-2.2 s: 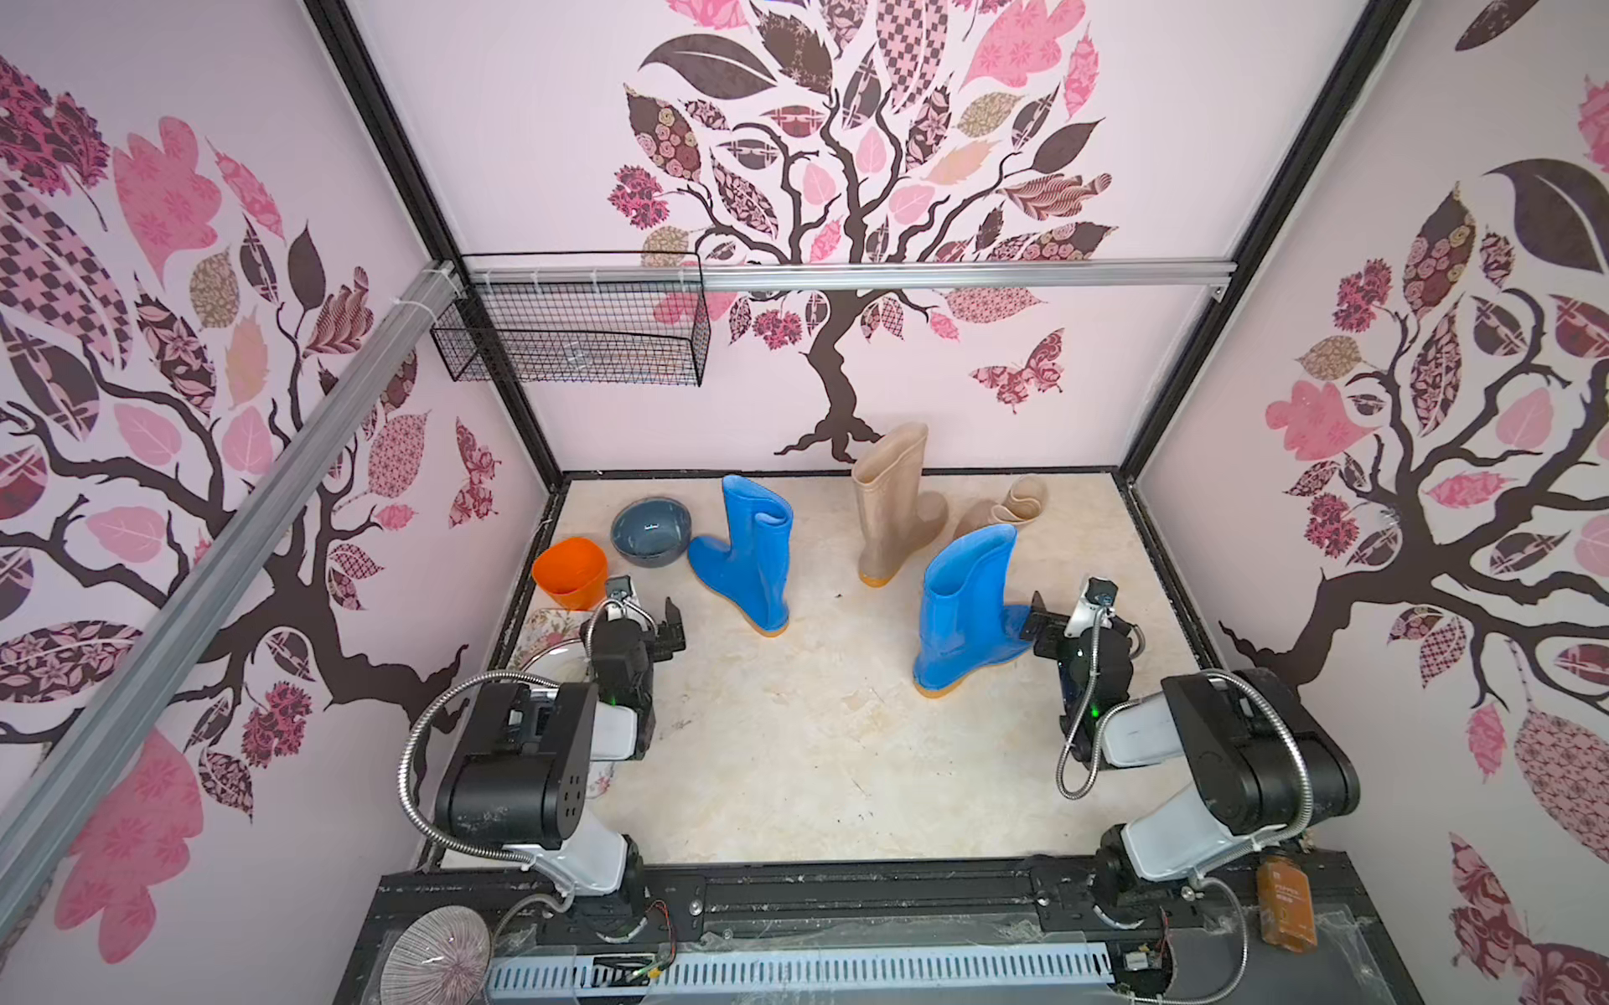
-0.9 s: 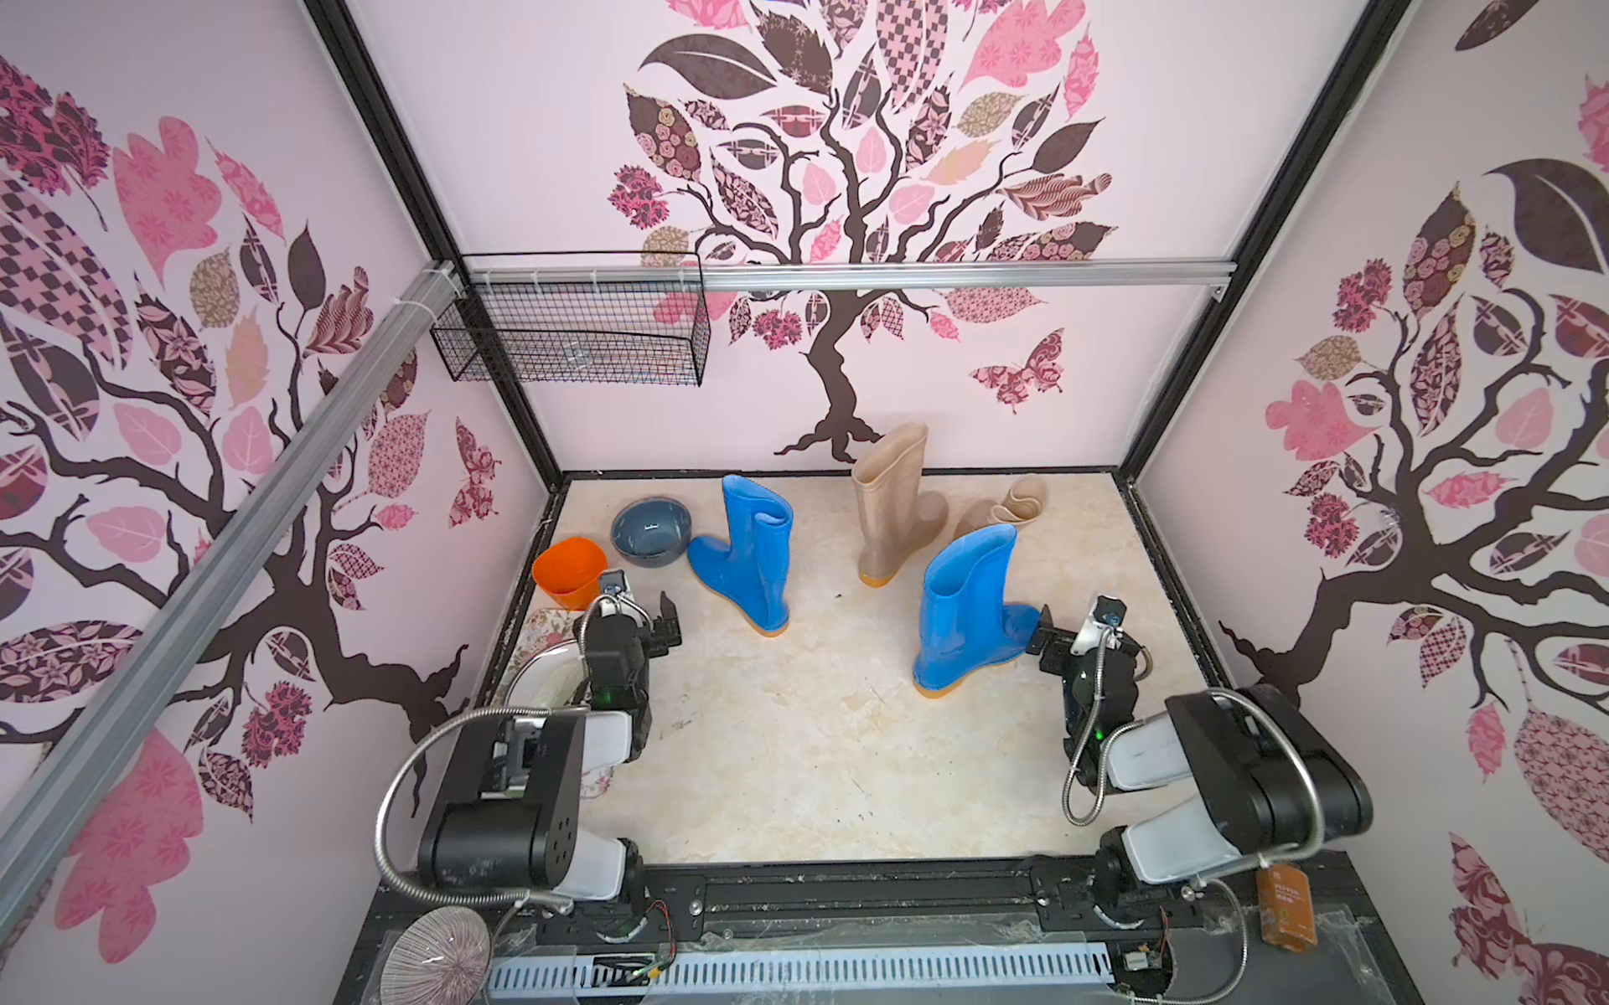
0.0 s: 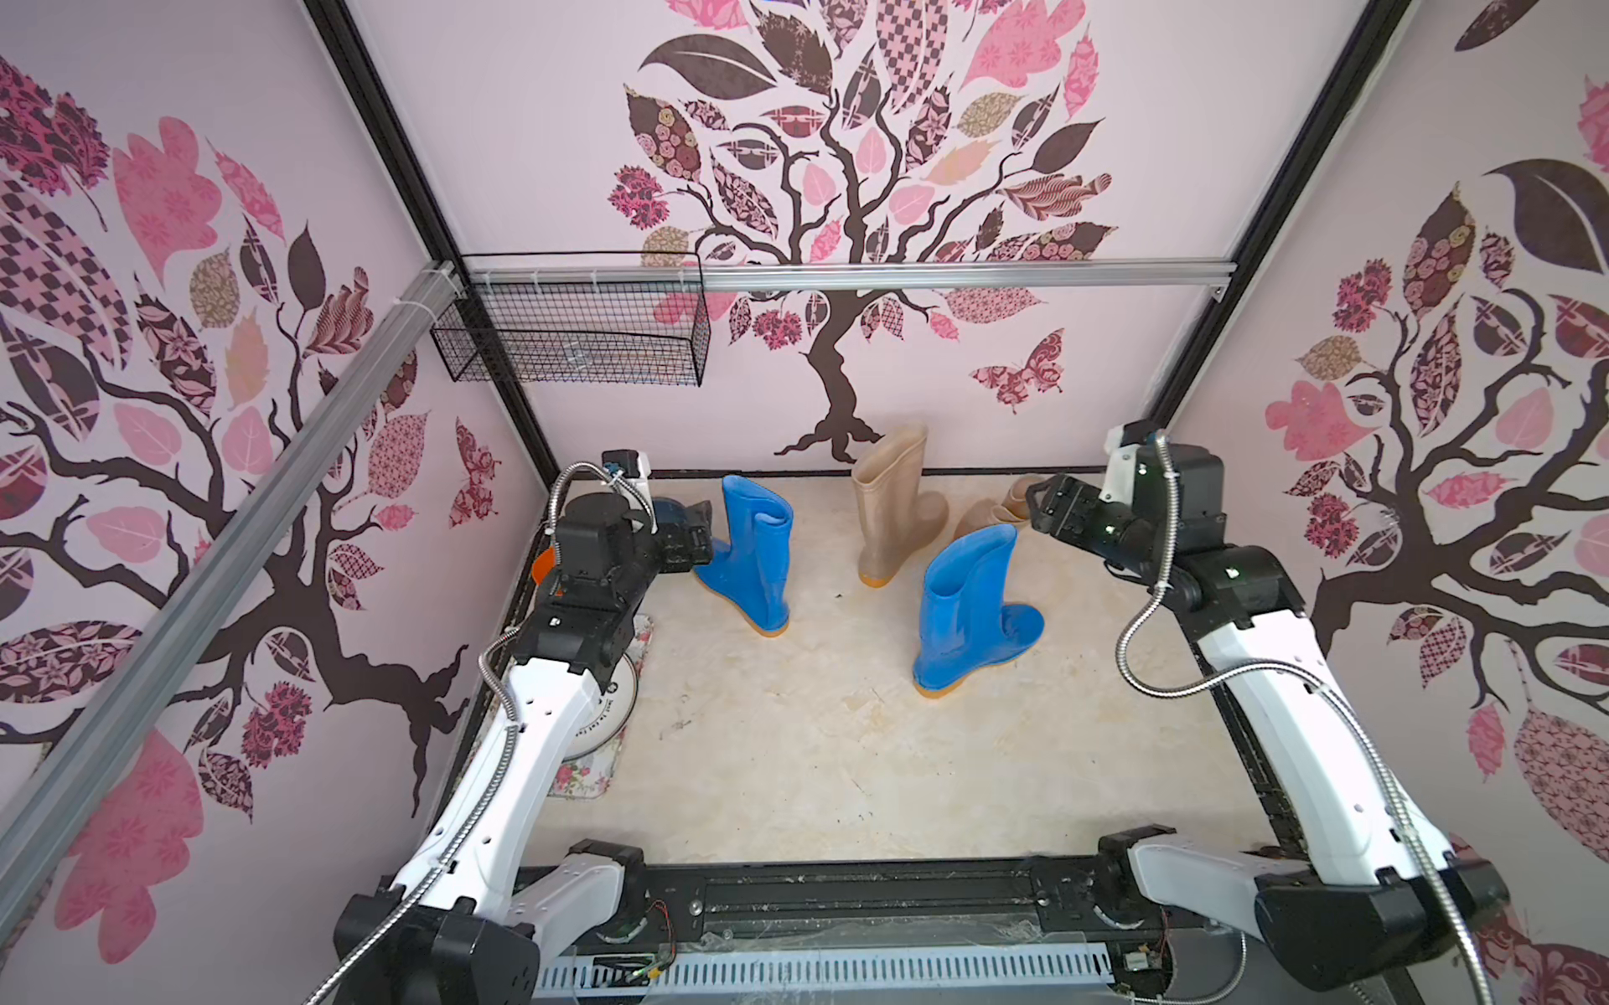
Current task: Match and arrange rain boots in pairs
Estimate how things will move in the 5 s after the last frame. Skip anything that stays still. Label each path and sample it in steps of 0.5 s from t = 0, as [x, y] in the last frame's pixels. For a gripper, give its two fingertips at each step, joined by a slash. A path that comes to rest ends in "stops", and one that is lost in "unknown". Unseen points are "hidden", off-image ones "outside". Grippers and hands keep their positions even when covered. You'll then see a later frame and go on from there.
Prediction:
blue rain boot: [970, 616] [970, 616] [970, 616] [970, 616] [970, 616] [905, 590] [878, 587] [859, 598] [860, 615] [854, 619] [848, 621]
robot's left gripper: [648, 510]/[713, 508] [841, 513]/[894, 548] [938, 549]/[986, 595] [944, 560]/[978, 587] [962, 570]/[963, 570] [908, 549]/[909, 550] [885, 557]/[886, 557] [848, 561]/[849, 561] [857, 565]/[858, 565] [852, 585]/[852, 585] [848, 579]/[849, 578]
robot's right gripper: [1026, 491]/[1073, 507] [983, 519]/[1032, 532] [1050, 514]/[1111, 530] [1047, 530]/[1108, 543] [1046, 535]/[1107, 548] [1027, 543]/[1082, 554] [1008, 551]/[1059, 558] [1006, 553]/[1056, 560] [1002, 554]/[1049, 561] stops

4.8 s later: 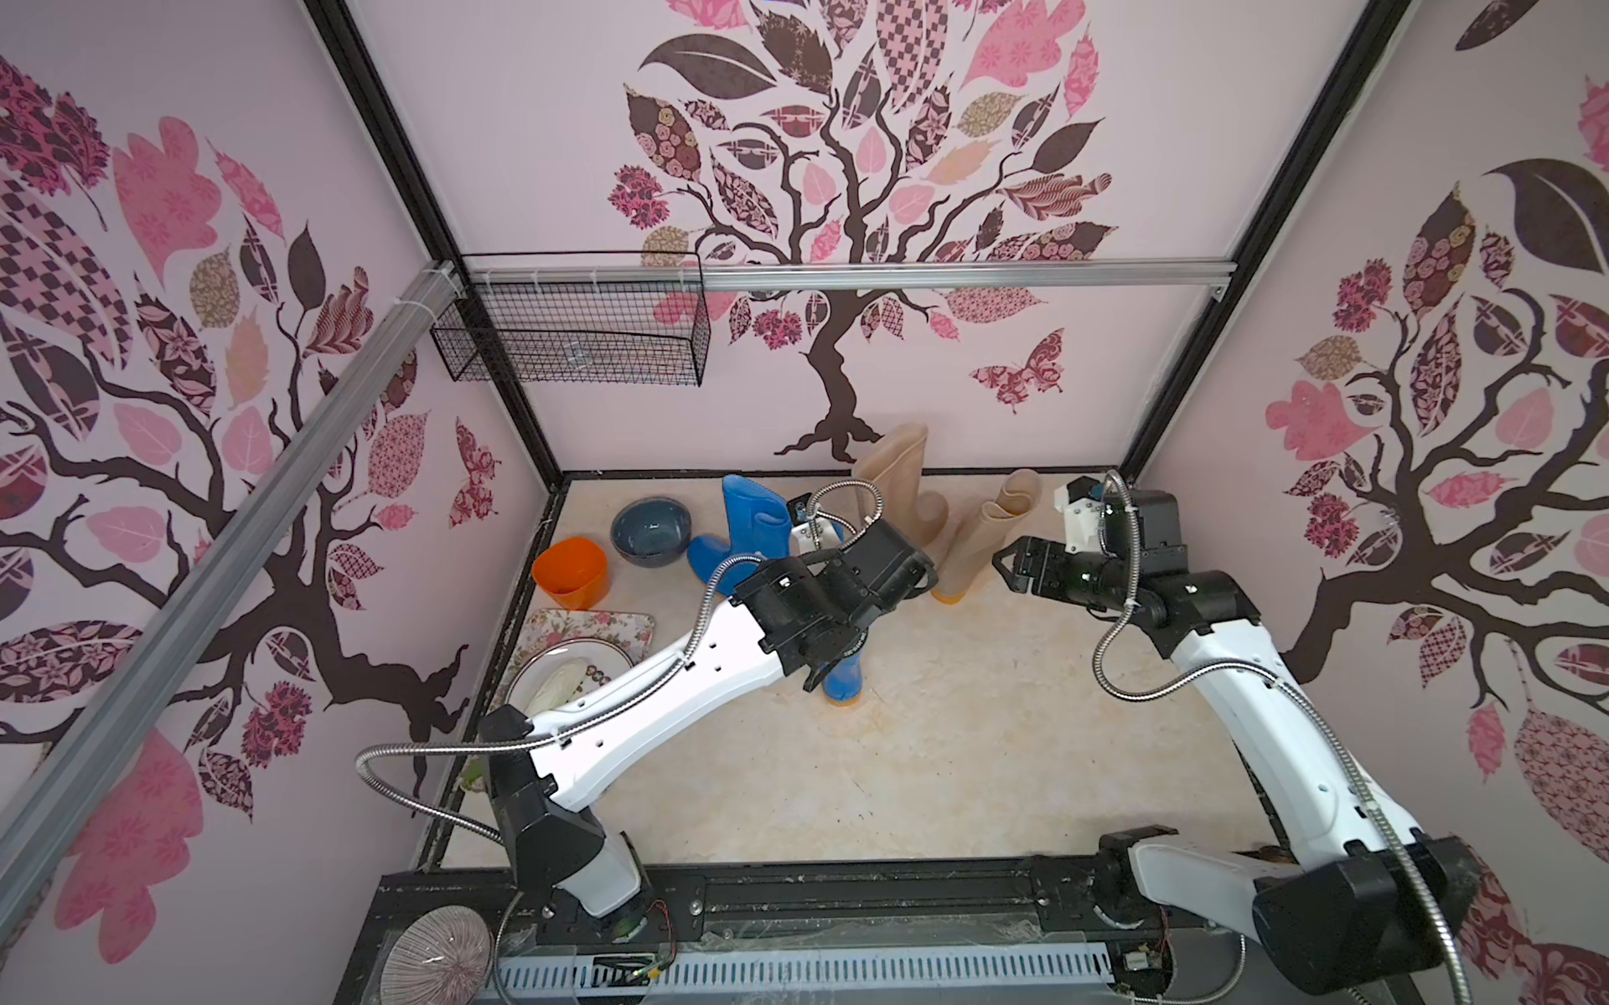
robot's left gripper: [848, 580]/[849, 579] [847, 578]/[848, 578] [845, 577]/[846, 577] [842, 574]/[843, 574] [841, 575]/[842, 574] [825, 572]/[863, 559] [766, 480]/[818, 467] [619, 477]/[670, 449] [681, 501]/[730, 474] [709, 502]/[761, 480] [728, 492]/[782, 475]
robot's right gripper: [993, 558]/[1039, 565] [991, 561]/[1037, 568] [990, 562]/[1036, 568] [990, 562]/[1036, 568] [990, 562]/[1036, 568] [988, 563]/[1034, 570] [952, 523]/[1003, 521] [805, 480]/[857, 453] [826, 504]/[880, 475] [942, 483]/[1008, 462] [952, 500]/[1018, 483]

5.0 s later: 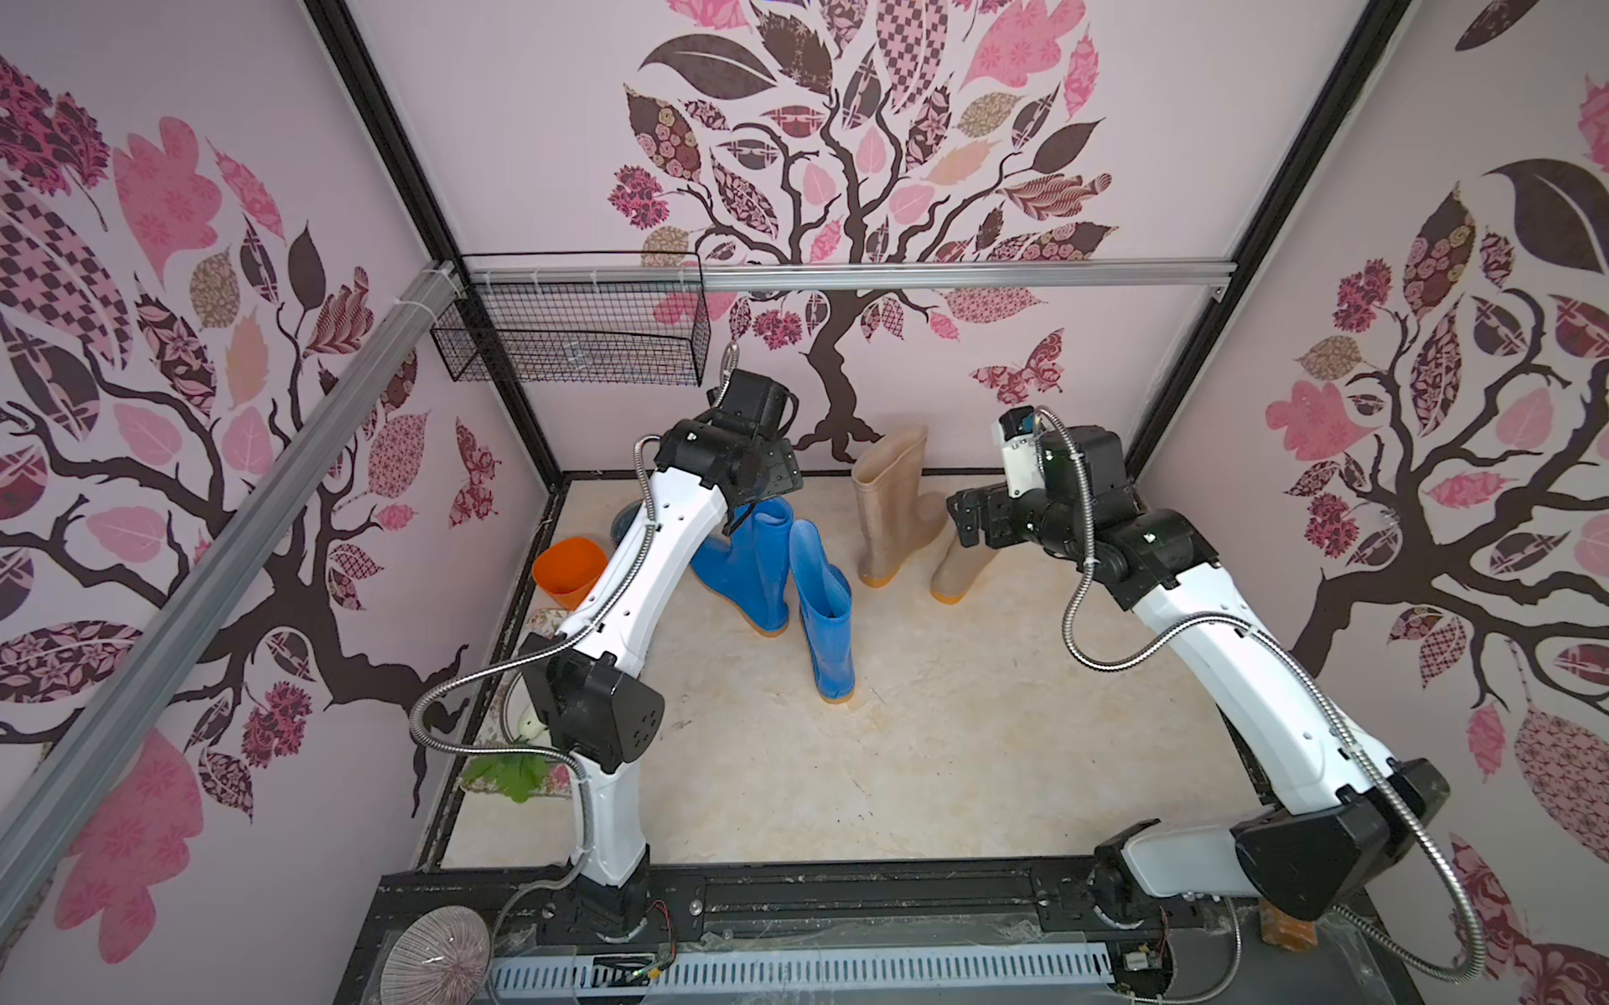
blue rain boot: [747, 555] [747, 555] [747, 555] [747, 555] [743, 557] [740, 562] [745, 570] [747, 575] [746, 568] [743, 505] [741, 495]
robot's left gripper: [727, 489]/[781, 472] [727, 501]/[775, 488] [723, 504]/[772, 490] [733, 503]/[770, 493] [750, 497]/[752, 496] [745, 498]/[746, 497] [746, 509]/[746, 509] [738, 514]/[739, 514] [732, 508]/[733, 508] [749, 433]/[749, 433] [733, 421]/[733, 421]

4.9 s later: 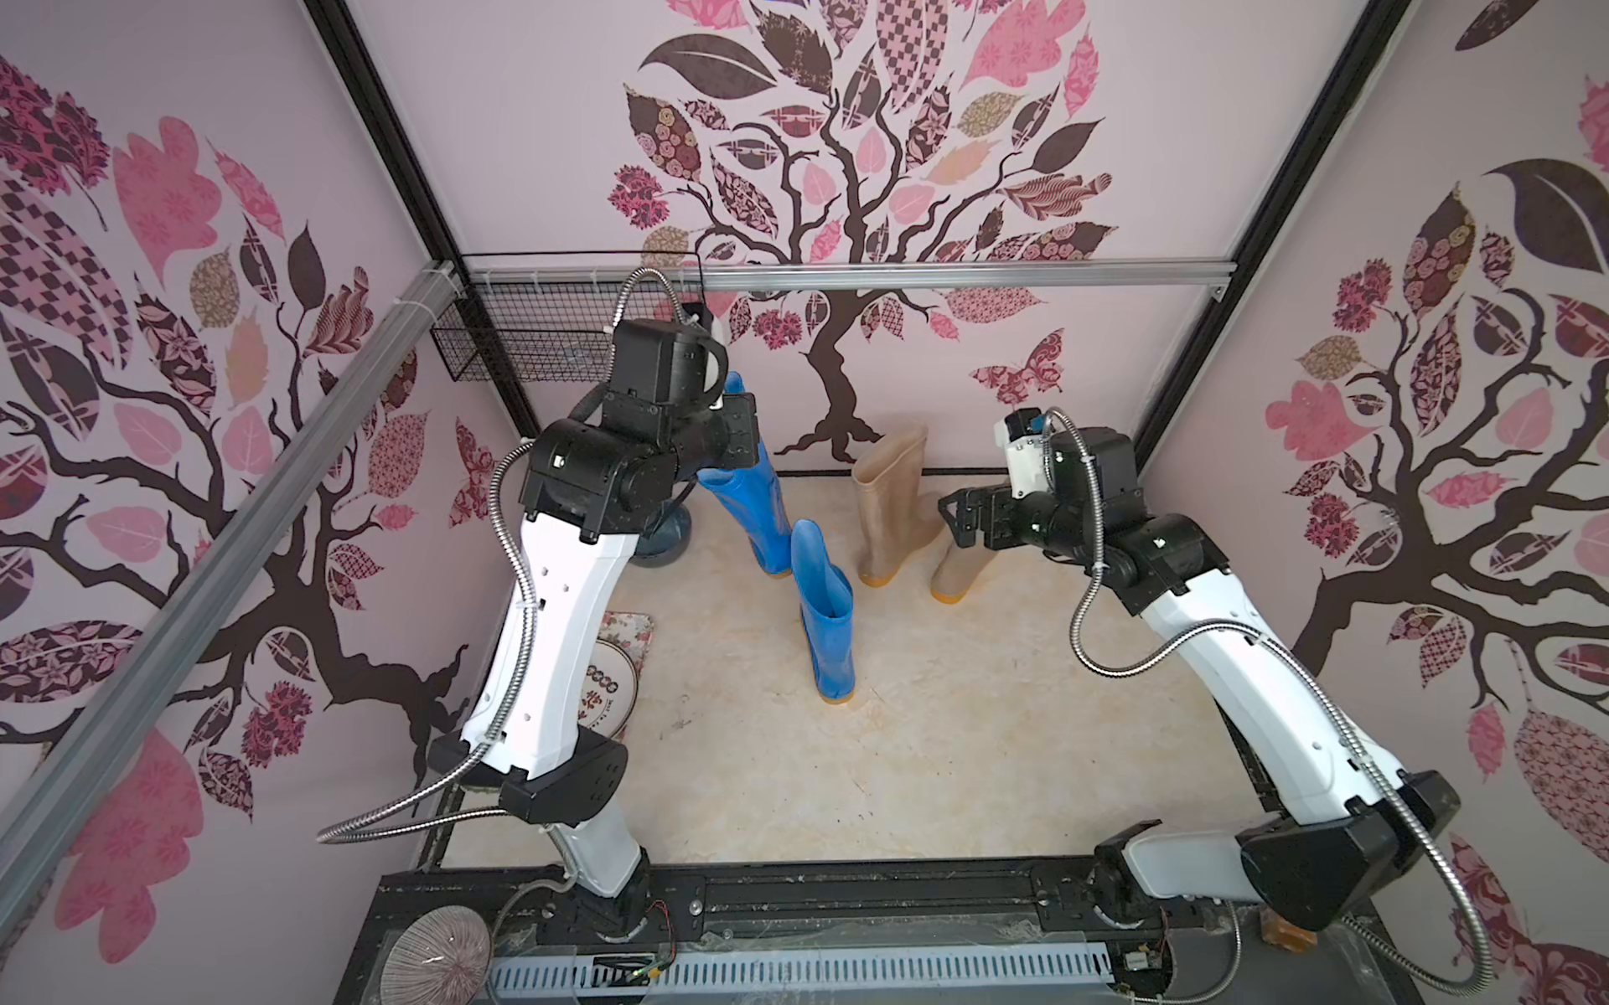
blue rain boot: [747, 482] [716, 545] [691, 467] [749, 410] [843, 427] [893, 471] [888, 510] [905, 528] [935, 560] [939, 590] [921, 611]
robot's left gripper: [738, 416]/[738, 416] [709, 464]/[709, 464] [686, 391]/[686, 391] [739, 312]/[740, 312] [840, 323]/[840, 323] [908, 381]/[908, 381] [921, 448]/[921, 448] [940, 475]/[940, 475] [960, 488]/[960, 489] [958, 524]/[958, 524] [941, 550]/[942, 550]
robot's right gripper: [941, 503]/[1002, 490] [928, 510]/[984, 498] [923, 541]/[976, 530] [919, 545]/[971, 535] [955, 518]/[1019, 514] [1020, 468]/[1095, 473] [1014, 474]/[1088, 477] [1007, 483]/[1079, 485] [1013, 485]/[1086, 488] [1018, 495]/[1091, 498] [1002, 505]/[1072, 505]

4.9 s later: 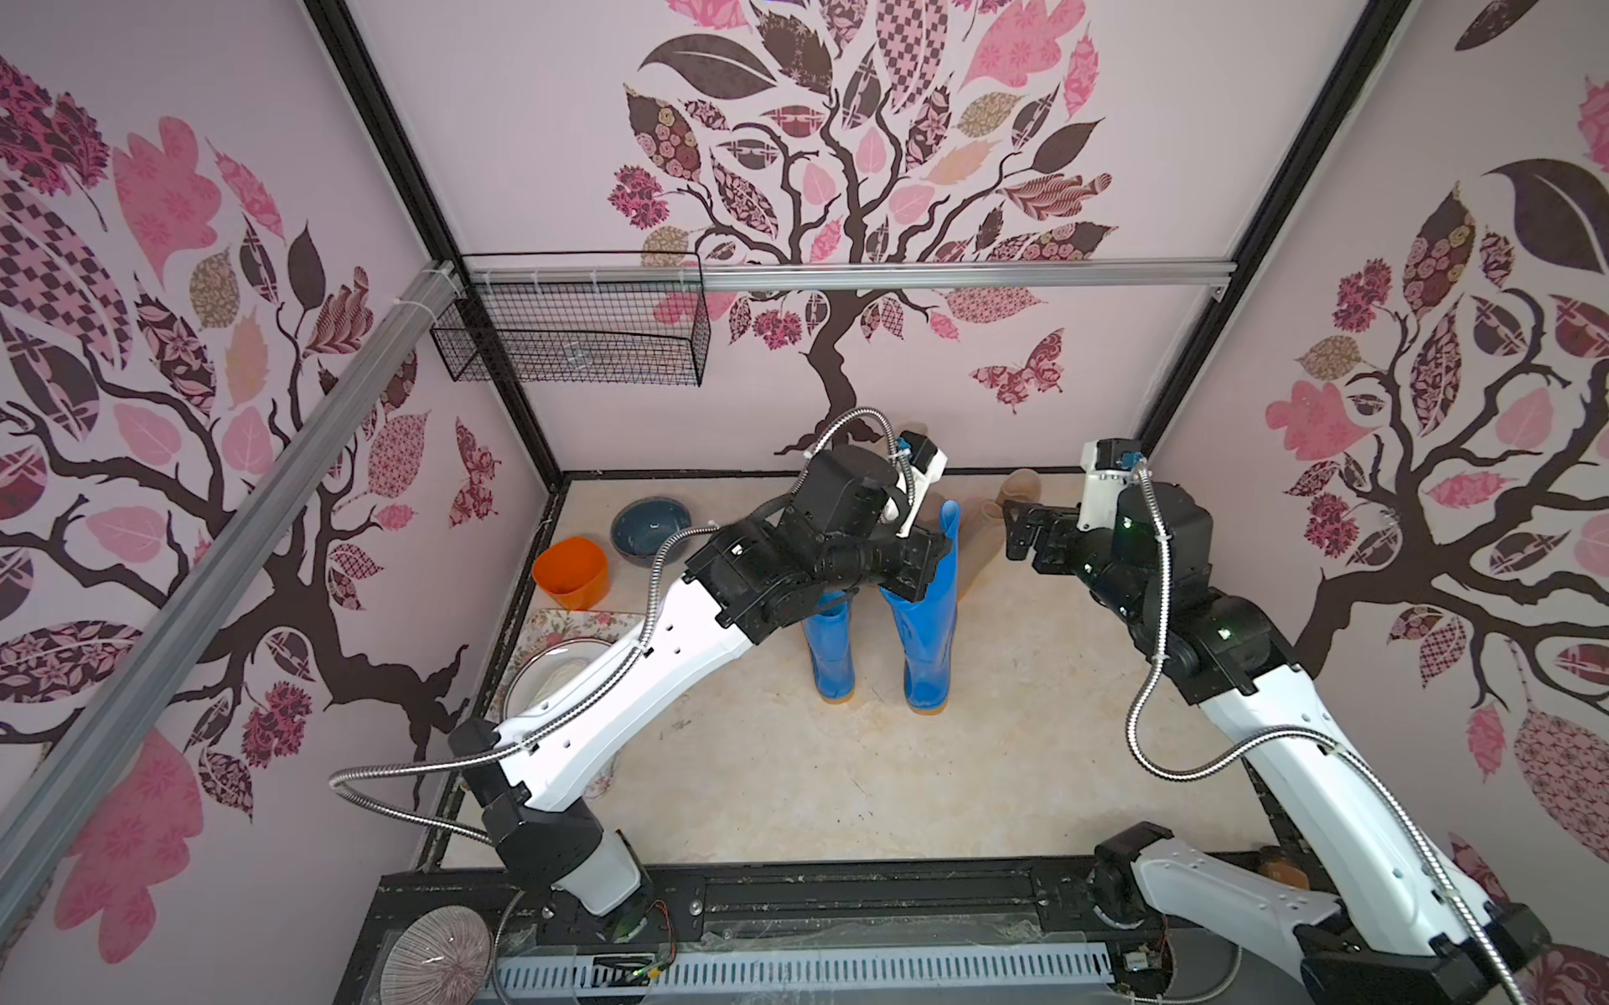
blue rain boot: [825, 611] [825, 611] [825, 611] [825, 611] [825, 611] [825, 611] [825, 611] [825, 611] [825, 611] [781, 601] [741, 592]
blue rain boot: [923, 611] [915, 613] [910, 608] [900, 608] [893, 619] [891, 627] [893, 628] [893, 628] [893, 628] [870, 634] [835, 616]
robot's left gripper: [946, 545]/[947, 545] [932, 554]/[932, 554] [932, 557]/[932, 557] [918, 552]/[918, 552] [901, 563]/[901, 563] [882, 542]/[928, 551] [778, 472]/[842, 477] [774, 554]/[832, 559] [787, 569]/[825, 570] [775, 556]/[776, 556] [726, 549]/[726, 549]
robot's right gripper: [1007, 503]/[1078, 504] [995, 508]/[1064, 508] [990, 510]/[1060, 510] [986, 512]/[1054, 512] [975, 521]/[1041, 519] [963, 518]/[1027, 515] [922, 539]/[979, 533] [897, 570]/[952, 558] [892, 588]/[932, 578] [888, 585]/[890, 584] [839, 565]/[841, 564]

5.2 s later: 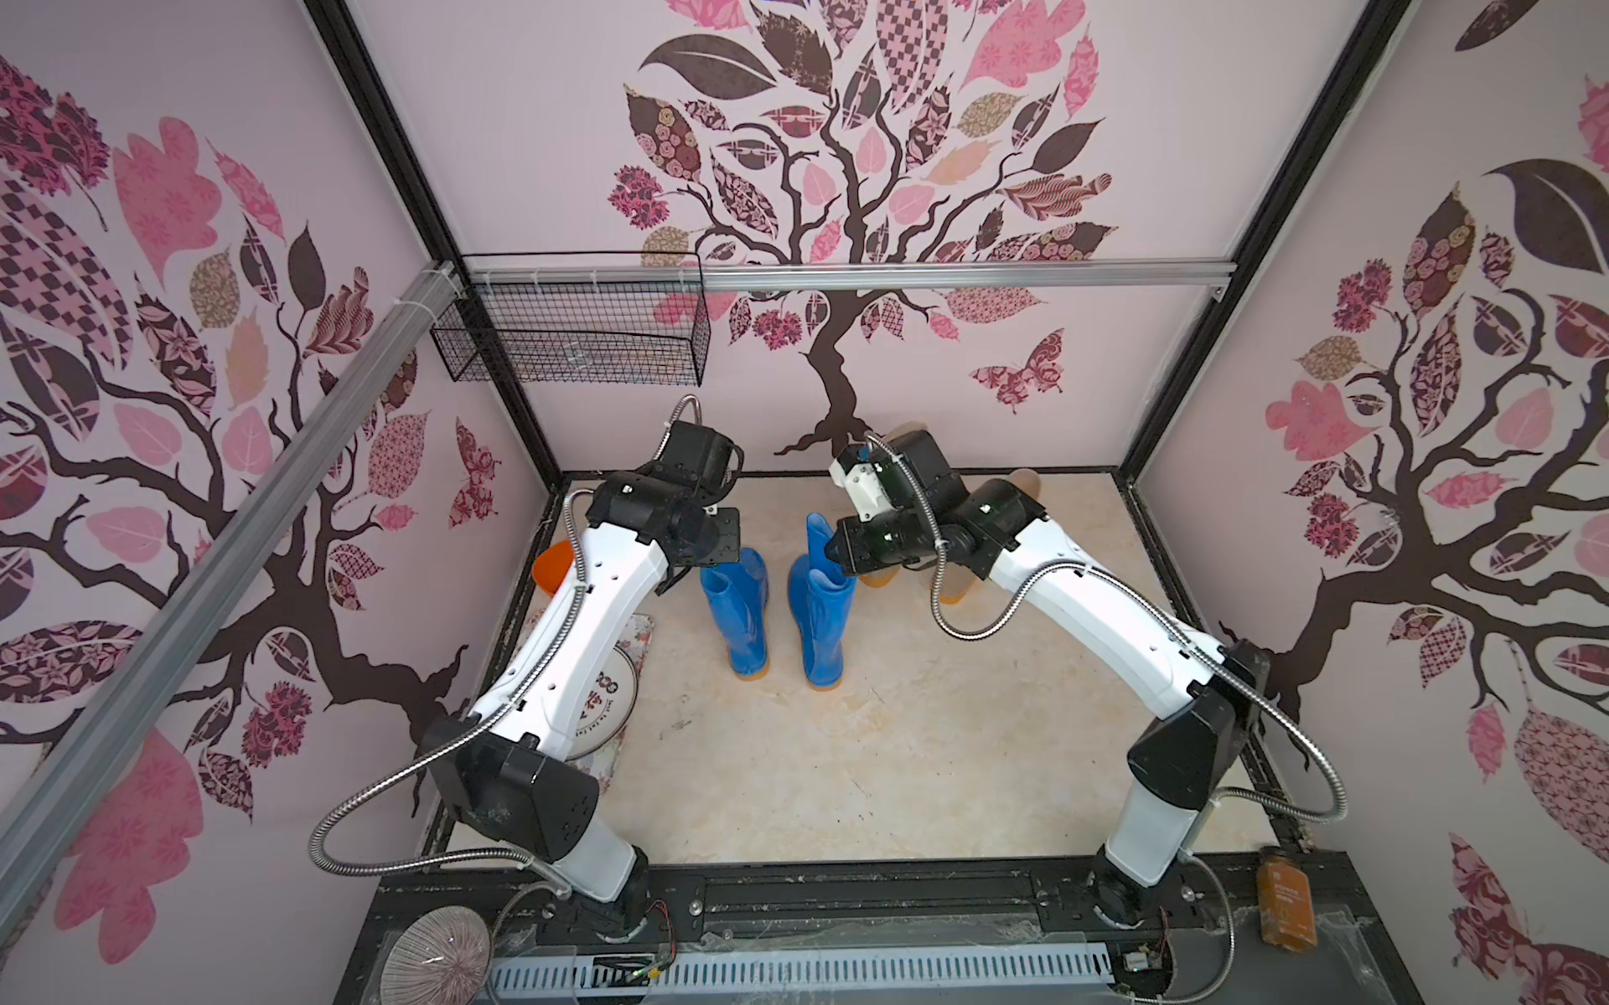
blue rain boot: [734, 590] [727, 590] [718, 590] [714, 590] stops
blue rain boot: [822, 600] [796, 583] [774, 586] stops
robot's left gripper: [711, 545]/[711, 545] [718, 539]/[719, 539] [713, 538]/[714, 538] [700, 541]/[707, 542] [668, 515]/[716, 515] [719, 454]/[776, 465] [821, 458]/[869, 478] [837, 469]/[883, 487] [866, 476]/[874, 479] [880, 476]/[881, 476] [875, 461]/[877, 461]
robot's right gripper: [826, 545]/[828, 545] [792, 527]/[794, 527] [768, 530]/[770, 530] [751, 521]/[773, 520] [744, 503]/[794, 494] [830, 446]/[895, 425] [969, 491]/[1045, 472] [963, 513]/[1038, 489] [955, 525]/[1027, 500] [960, 521]/[1034, 500] [974, 522]/[1049, 505]

